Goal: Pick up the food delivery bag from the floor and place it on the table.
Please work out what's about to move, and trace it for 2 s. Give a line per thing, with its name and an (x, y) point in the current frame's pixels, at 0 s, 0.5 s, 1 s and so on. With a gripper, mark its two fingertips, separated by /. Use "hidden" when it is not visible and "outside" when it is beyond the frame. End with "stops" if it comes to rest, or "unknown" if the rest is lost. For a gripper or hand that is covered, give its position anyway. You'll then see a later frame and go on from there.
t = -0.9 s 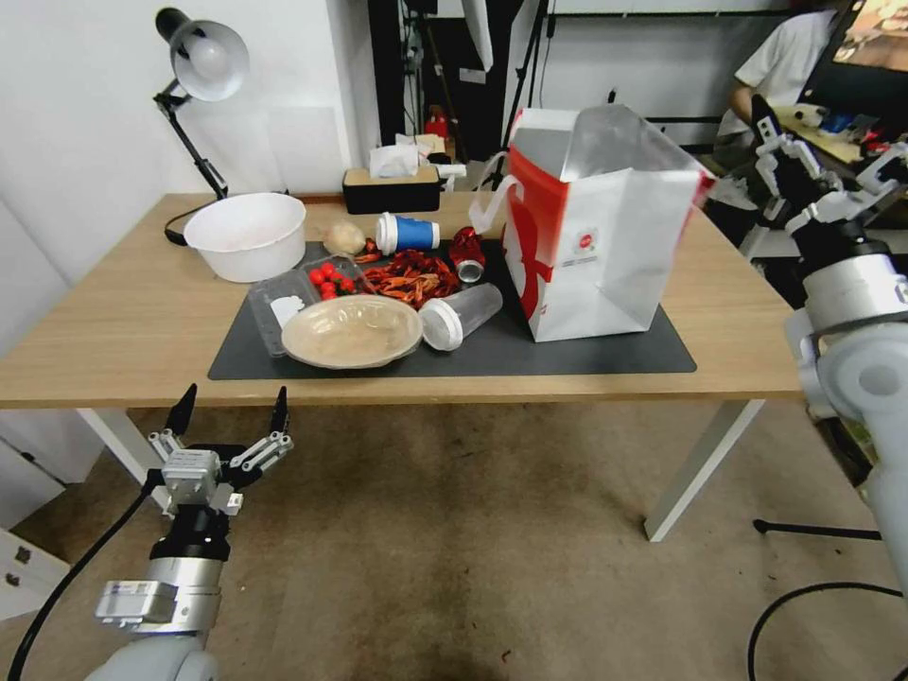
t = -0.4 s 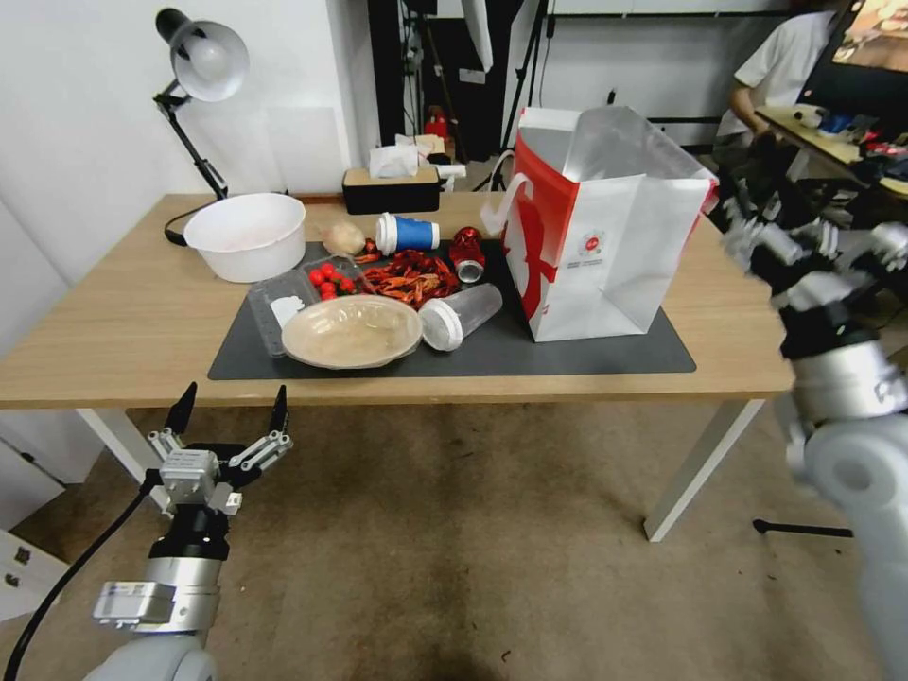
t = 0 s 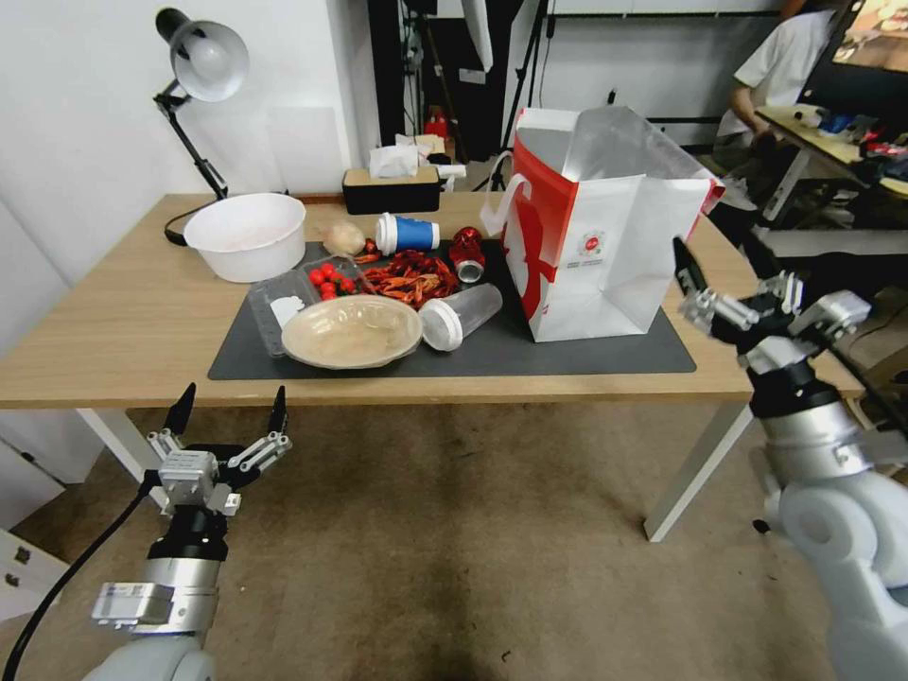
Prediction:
robot's left gripper: (197, 385)/(283, 388) (209, 396)/(290, 400) (218, 413)/(294, 417) stops
robot's right gripper: (741, 237)/(675, 248) (710, 298)/(639, 310) (680, 368)/(612, 374) (671, 401)/(605, 403) (672, 407)/(606, 409)

